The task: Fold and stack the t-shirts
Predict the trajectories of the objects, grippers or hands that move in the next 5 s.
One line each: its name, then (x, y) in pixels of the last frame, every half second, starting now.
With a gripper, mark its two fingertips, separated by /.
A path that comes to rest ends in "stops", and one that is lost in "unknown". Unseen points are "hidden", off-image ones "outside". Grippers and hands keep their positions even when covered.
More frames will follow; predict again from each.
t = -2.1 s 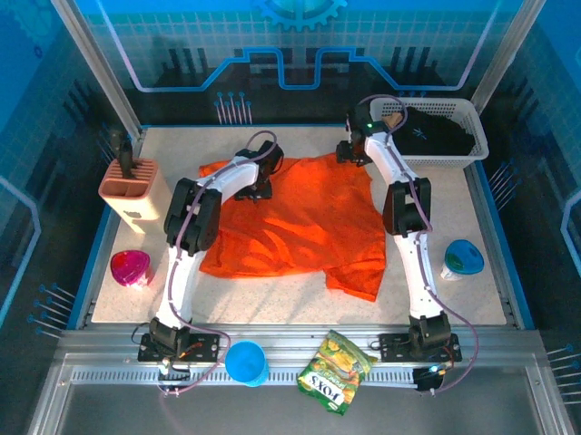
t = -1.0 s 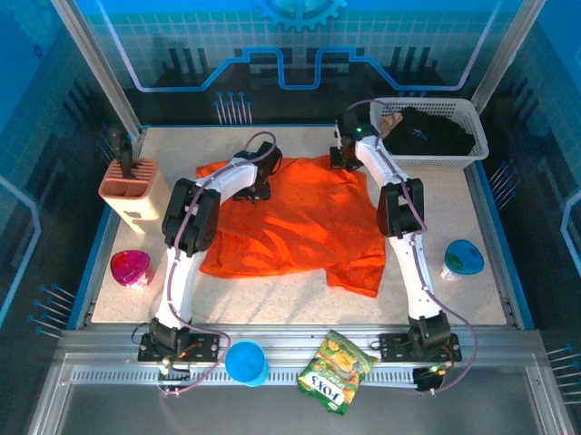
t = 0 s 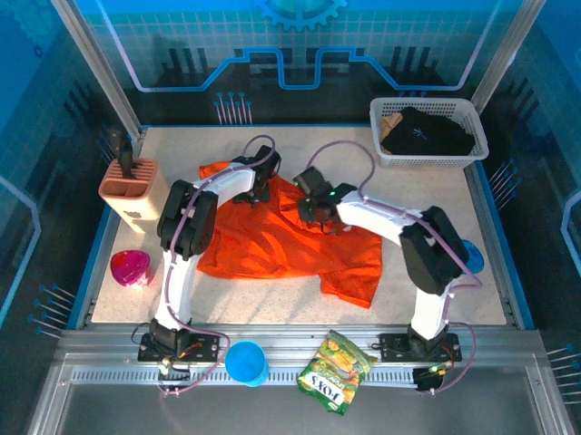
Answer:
robot's left gripper: (240, 199)/(258, 199) (241, 198)/(266, 200) (250, 215)/(276, 217) (257, 237)/(280, 238) (253, 240)/(276, 238) (230, 237)/(263, 232) (222, 236)/(256, 230) (222, 238)/(255, 232) (221, 237)/(254, 231) (230, 243)/(261, 237) (233, 248)/(263, 244)
robot's right gripper: (306, 211)/(317, 210) (305, 203)/(315, 203) (302, 204)/(317, 207) (304, 208)/(307, 208) (296, 211)/(296, 211) (281, 224)/(285, 225) (276, 227)/(284, 229) (277, 249)/(279, 249) (286, 233)/(296, 233) (299, 232)/(309, 233) (302, 233)/(304, 233)

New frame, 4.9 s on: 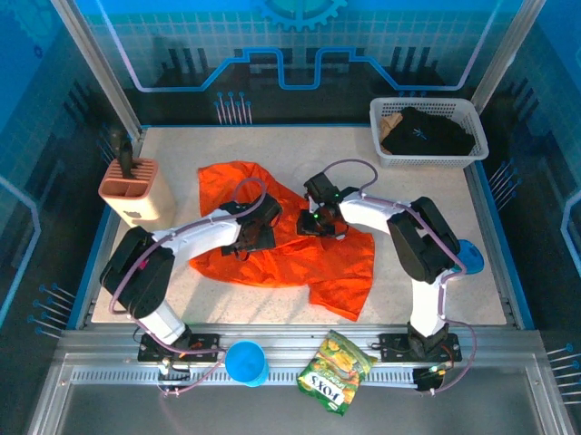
orange t-shirt: (281, 239) (282, 235) (286, 227) (288, 227) (290, 226) (292, 225) (302, 233) (304, 237) (303, 223) stops
robot's left gripper: (232, 247)/(262, 242) (233, 252)/(262, 248) (232, 255)/(261, 251) (231, 257)/(260, 253) (197, 232)/(228, 220) (206, 265)/(233, 255) (210, 269)/(234, 256) (200, 269)/(228, 253) (213, 240)/(243, 228) (223, 205)/(247, 197) (230, 184)/(245, 180)
robot's right gripper: (300, 233)/(306, 233) (305, 221)/(305, 221) (335, 127)/(336, 127) (336, 149)/(350, 140) (341, 192)/(358, 192) (347, 230)/(352, 232) (362, 247)/(366, 250) (367, 240)/(374, 244) (360, 215)/(365, 218) (357, 210)/(363, 213) (360, 208)/(367, 211)

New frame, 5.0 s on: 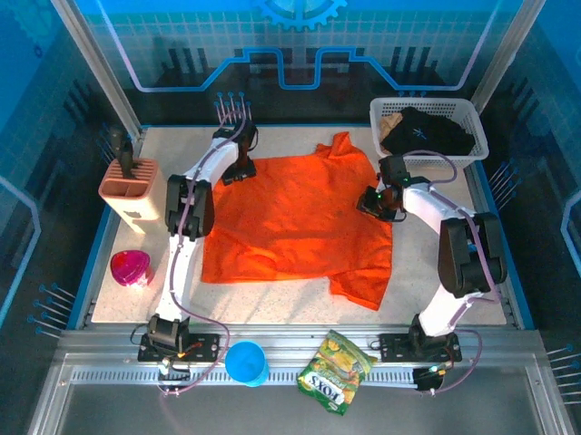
orange t-shirt: (300, 220) (300, 220) (299, 220) (298, 219) (298, 219) (297, 218) (296, 216) (290, 216) (282, 227) stops
robot's left gripper: (230, 183)/(244, 178) (219, 174)/(239, 167) (194, 166)/(209, 160) (199, 173)/(213, 168) (202, 171)/(214, 167) (214, 169)/(214, 169) (208, 141)/(208, 141) (213, 149)/(213, 149) (217, 152)/(217, 152) stops
robot's right gripper: (360, 209)/(368, 213) (361, 218)/(370, 222) (361, 219)/(370, 223) (362, 221)/(371, 225) (362, 222)/(371, 226) (361, 220)/(372, 225) (342, 173)/(355, 173) (334, 193)/(337, 193) (327, 200)/(328, 200) (302, 194)/(312, 194) (343, 169)/(355, 169)

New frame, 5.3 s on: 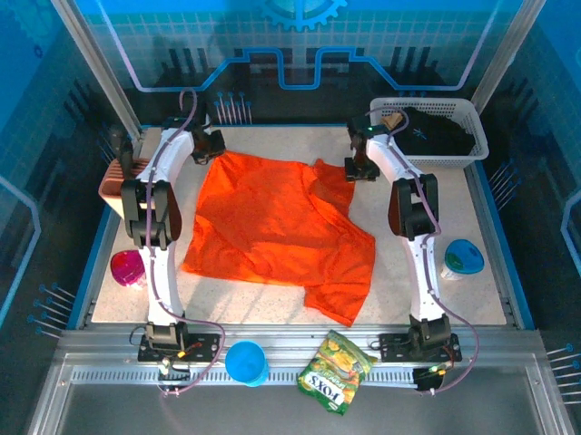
orange t-shirt: (281, 227) (281, 227) (285, 216) (300, 181) (311, 150) (310, 181) (310, 221) (304, 218) (298, 214) (293, 213) (293, 216)
robot's left gripper: (217, 154)/(218, 154) (217, 154)/(218, 154) (218, 154)/(218, 154) (213, 146)/(213, 146) (166, 110)/(166, 110) (123, 139)/(123, 139) (136, 131)/(136, 131) (202, 143)/(203, 143) (217, 151)/(217, 150) (212, 155)/(213, 154) (207, 154)/(207, 154)
robot's right gripper: (351, 181)/(363, 181) (349, 174)/(359, 174) (353, 175)/(354, 175) (362, 158)/(363, 158) (438, 110)/(439, 110) (539, 144)/(540, 144) (504, 113)/(505, 113) (391, 125)/(391, 125) (360, 128)/(361, 128) (361, 146)/(361, 146) (363, 147)/(363, 147)

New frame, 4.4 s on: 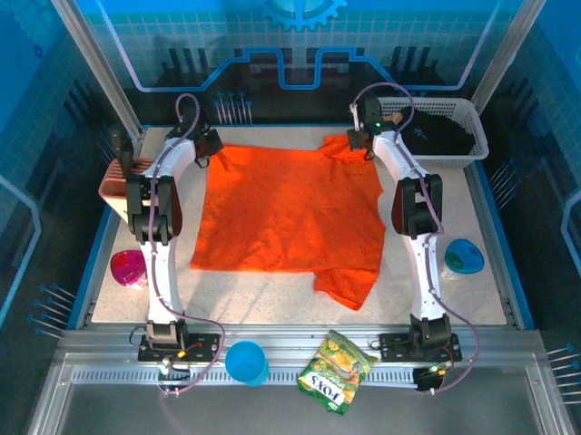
orange t-shirt: (293, 212) (293, 216) (292, 220) (292, 225) (292, 229) (292, 229) (292, 230) (291, 232) (290, 234) (288, 235) (284, 236)
robot's left gripper: (212, 148)/(212, 148) (209, 154)/(209, 154) (206, 165)/(206, 165) (205, 176)/(205, 176) (202, 194)/(207, 192) (185, 191)/(206, 182) (171, 178)/(195, 167) (169, 177)/(191, 166) (167, 177)/(189, 166) (163, 192)/(186, 178) (170, 251)/(190, 238)
robot's right gripper: (359, 139)/(360, 139) (363, 138)/(363, 138) (367, 169)/(367, 169) (368, 188)/(368, 188) (366, 198)/(367, 198) (352, 219)/(365, 219) (342, 175)/(346, 175) (333, 190)/(334, 190) (324, 208)/(325, 208) (322, 215)/(323, 215) (333, 207)/(335, 207)

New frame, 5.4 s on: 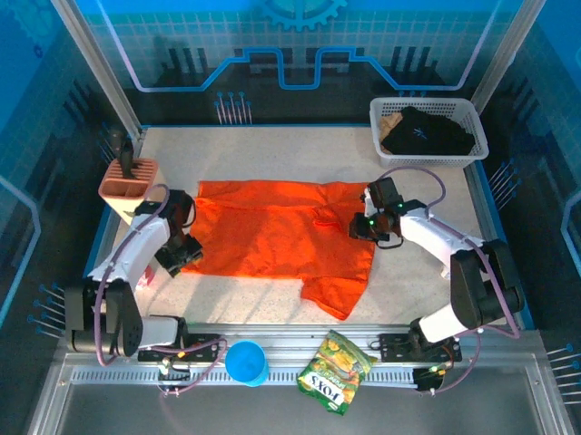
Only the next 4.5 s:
robot's left gripper: (180, 272)/(193, 263) (178, 278)/(190, 267) (178, 274)/(188, 262) (182, 266)/(183, 266) (183, 266)/(183, 266) (189, 262)/(189, 262) stops
robot's right gripper: (352, 232)/(357, 233) (350, 240)/(356, 241) (350, 241)/(356, 242) (353, 231)/(363, 230) (347, 230)/(361, 211) (366, 317)/(356, 297) (344, 318)/(335, 302) (346, 322)/(336, 306) (341, 323)/(336, 315) (338, 292)/(338, 292)

